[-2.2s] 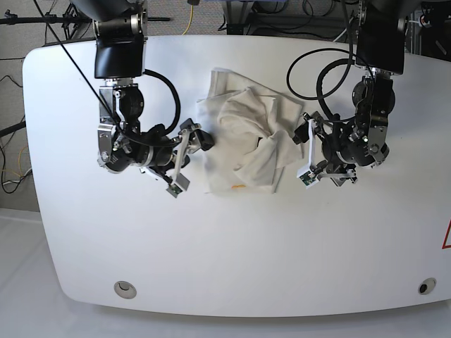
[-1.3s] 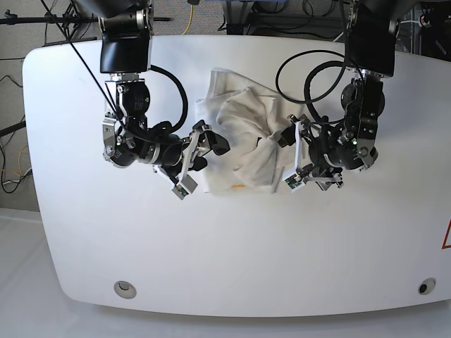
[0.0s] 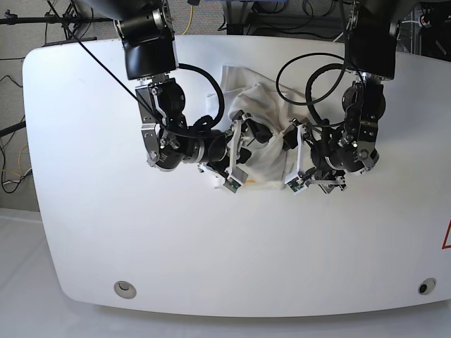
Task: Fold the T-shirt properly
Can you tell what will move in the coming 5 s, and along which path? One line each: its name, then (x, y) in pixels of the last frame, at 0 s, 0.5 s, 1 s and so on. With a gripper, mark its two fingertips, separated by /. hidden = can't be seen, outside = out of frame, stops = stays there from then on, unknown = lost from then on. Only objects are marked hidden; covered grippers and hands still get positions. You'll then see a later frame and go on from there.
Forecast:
white T-shirt: (259, 130) (257, 127) (255, 126) (254, 125) (256, 121) stops
robot's left gripper: (303, 173)/(284, 149) (303, 172)/(284, 148) (302, 160)/(284, 136) (336, 162)/(315, 142) (340, 146)/(319, 128) (375, 161)/(352, 145) (388, 168)/(364, 153) (413, 171)/(389, 158) stops
robot's right gripper: (266, 139)/(249, 156) (253, 127)/(236, 143) (239, 136)/(222, 152) (221, 143)/(204, 160) (226, 125)/(209, 141) (225, 131)/(209, 151) (224, 121)/(206, 141) (220, 111)/(202, 132) (232, 101)/(214, 122) (250, 89)/(234, 112) (246, 92)/(230, 113)

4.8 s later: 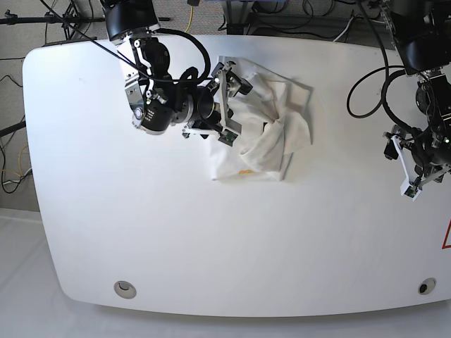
white T-shirt: (257, 120) (257, 120) (257, 120) (258, 120) (262, 121) (268, 119) stops
robot's left gripper: (413, 170)/(389, 157) (412, 169)/(388, 156) (412, 169)/(388, 156) (412, 168)/(388, 155) (412, 169)/(388, 156) (412, 168)/(388, 155) (413, 168)/(389, 155) (413, 169)/(389, 156) (416, 189)/(390, 175) (389, 196)/(363, 179) (361, 177)/(336, 159)
robot's right gripper: (247, 91)/(231, 113) (246, 96)/(230, 117) (244, 102)/(243, 104) (261, 104)/(260, 105) (294, 98)/(294, 100) (315, 98)/(315, 99) (313, 85)/(306, 112) (322, 101)/(310, 141) (277, 154)/(258, 182) (251, 165)/(249, 167) (246, 166)/(245, 166)

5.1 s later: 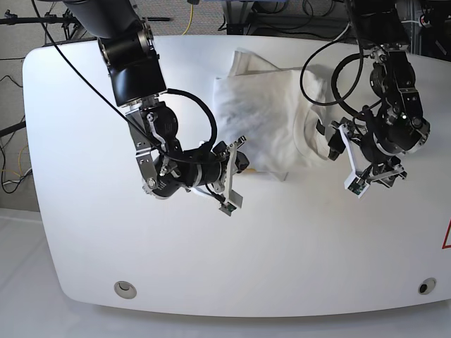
robot's left gripper: (358, 178)/(332, 159) (329, 159)/(308, 141) (315, 124)/(308, 118) (286, 121)/(279, 115) (280, 121)/(273, 118) (296, 105)/(290, 102) (317, 104)/(309, 101) (334, 107)/(327, 104) (305, 117)/(298, 115) (276, 98)/(270, 96) (287, 90)/(280, 89)
robot's right gripper: (245, 164)/(245, 165) (246, 166)/(246, 166) (246, 165)/(246, 165) (246, 165)/(246, 165) (246, 161)/(245, 161) (246, 161)/(246, 161) (246, 161)/(246, 161) (246, 161)/(246, 161) (246, 176)/(245, 177) (240, 195)/(239, 196) (233, 188)/(233, 189)

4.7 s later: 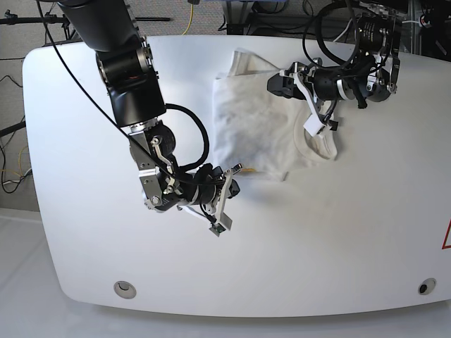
white T-shirt: (269, 118) (269, 118) (266, 138) (269, 146) (273, 154) (270, 156) (269, 161) (278, 171) (288, 176) stops
robot's left gripper: (278, 95)/(271, 93) (292, 86)/(286, 85) (296, 117)/(292, 115) (308, 141)/(303, 139) (314, 159)/(308, 157) (308, 171)/(303, 169) (309, 176)/(304, 174) (333, 181)/(328, 179) (329, 197)/(323, 194) (345, 186)/(339, 184) (397, 181)/(390, 179)
robot's right gripper: (236, 192)/(235, 192) (228, 185)/(228, 185) (223, 171)/(223, 172) (224, 156)/(224, 156) (223, 138)/(223, 138) (223, 121)/(223, 121) (210, 127)/(209, 127) (203, 134)/(203, 134) (223, 123)/(223, 123) (256, 113)/(256, 113) (279, 108)/(279, 108)

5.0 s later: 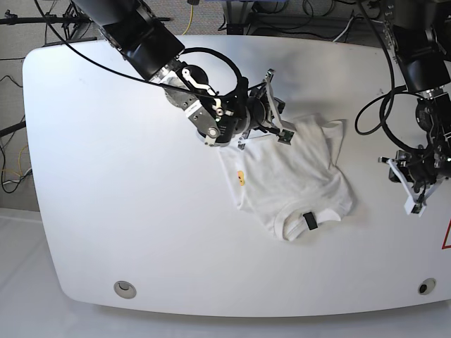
white T-shirt: (288, 176) (288, 182) (288, 189) (284, 204) (281, 209) stops
robot's left gripper: (397, 181)/(390, 179) (412, 165)/(405, 163) (416, 154)/(409, 152) (418, 154)/(412, 152) (417, 150)/(411, 148) (418, 150)/(412, 147) outside outside (446, 46)/(440, 44) (424, 12)/(420, 11) outside
robot's right gripper: (279, 108)/(279, 108) (298, 117)/(297, 117) (310, 133)/(310, 133) (307, 153)/(307, 154) (306, 164)/(305, 164) (294, 168)/(294, 168) (211, 189)/(210, 189) (133, 109)/(132, 109) (102, 59)/(101, 59) (93, 27)/(93, 27) outside

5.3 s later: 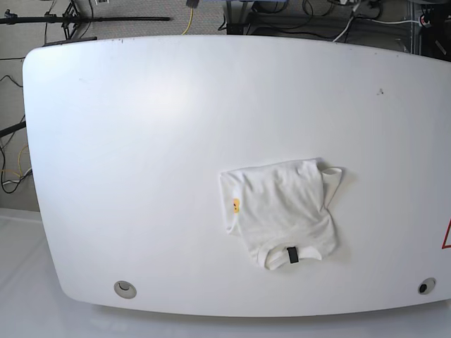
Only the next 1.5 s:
robot's left gripper: outside outside outside (303, 16)/(300, 15)
robot's right gripper: outside outside (169, 7)/(169, 7) outside

